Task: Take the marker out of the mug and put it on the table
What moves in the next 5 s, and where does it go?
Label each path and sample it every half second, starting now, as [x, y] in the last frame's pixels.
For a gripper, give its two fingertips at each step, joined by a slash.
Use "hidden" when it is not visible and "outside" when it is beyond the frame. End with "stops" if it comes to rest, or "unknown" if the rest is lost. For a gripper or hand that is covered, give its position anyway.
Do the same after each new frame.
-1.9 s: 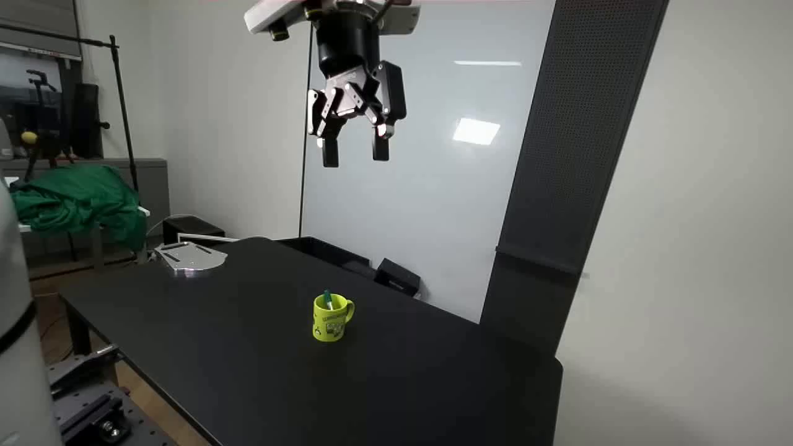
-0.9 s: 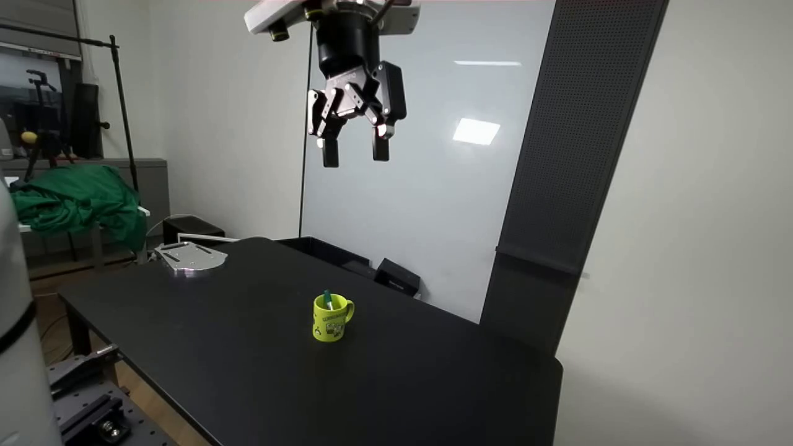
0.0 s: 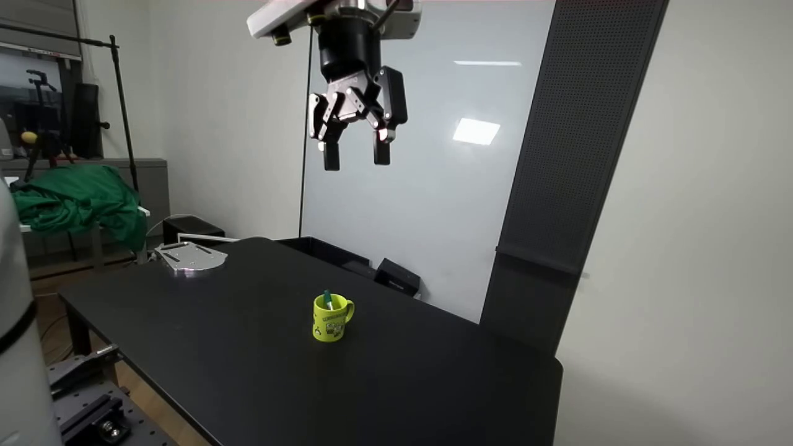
gripper: [382, 163]/[336, 169] [403, 174]/[357, 179] [424, 184]/[380, 188] [426, 189]/[385, 193] [413, 192]/[375, 199] [392, 191]/[356, 199] [389, 191]/[353, 199] [389, 191]/[353, 199] [389, 192]/[353, 200] [391, 193]/[356, 202] [383, 197]/[351, 206]

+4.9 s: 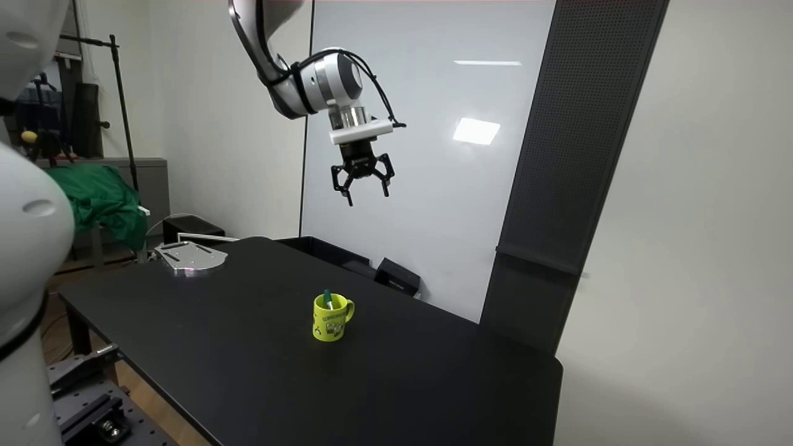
gripper: [385, 196]/[353, 205] [369, 210]/[338, 219] [361, 226]/[330, 234] [360, 229]/[329, 236] [357, 235]/[326, 243] [349, 253]/[319, 260] [343, 264]/[313, 271] [341, 272]/[311, 279] [340, 280]/[311, 287] stops

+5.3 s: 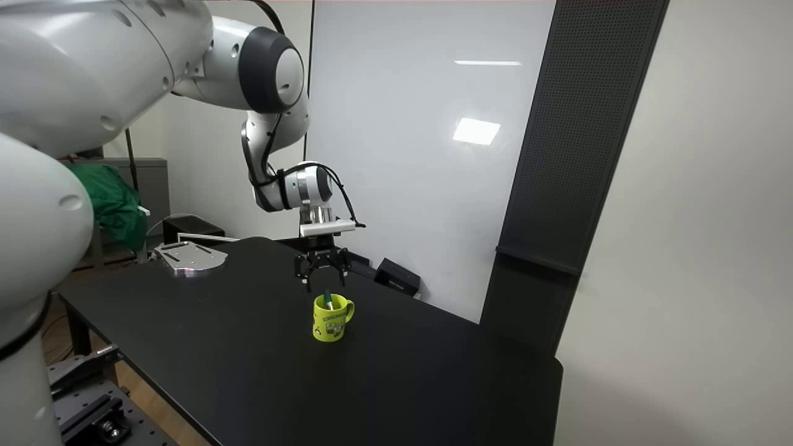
green and white marker: [331, 311] [331, 311] [333, 312] [335, 309] [339, 295] [337, 296] [334, 303] [331, 309] [325, 326] [321, 336] [316, 340]
gripper: [342, 286]/[311, 292] [339, 291]/[313, 296] [332, 294]/[322, 297] [332, 292]/[326, 293] [338, 278]/[332, 279] [338, 266]/[332, 267] [335, 269]/[328, 270] [329, 287]/[322, 288] [323, 305]/[316, 306] [321, 313]/[314, 314] [320, 315]/[311, 316]

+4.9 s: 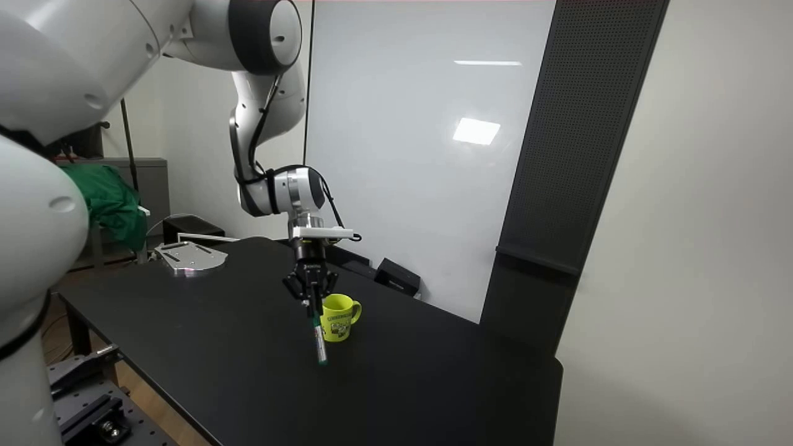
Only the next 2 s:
green and white marker: [318, 338] [302, 349] stops
gripper: [320, 315]/[312, 316] [327, 311]/[303, 314] [330, 307]/[295, 313] [330, 307]/[295, 312] [336, 281]/[302, 284]

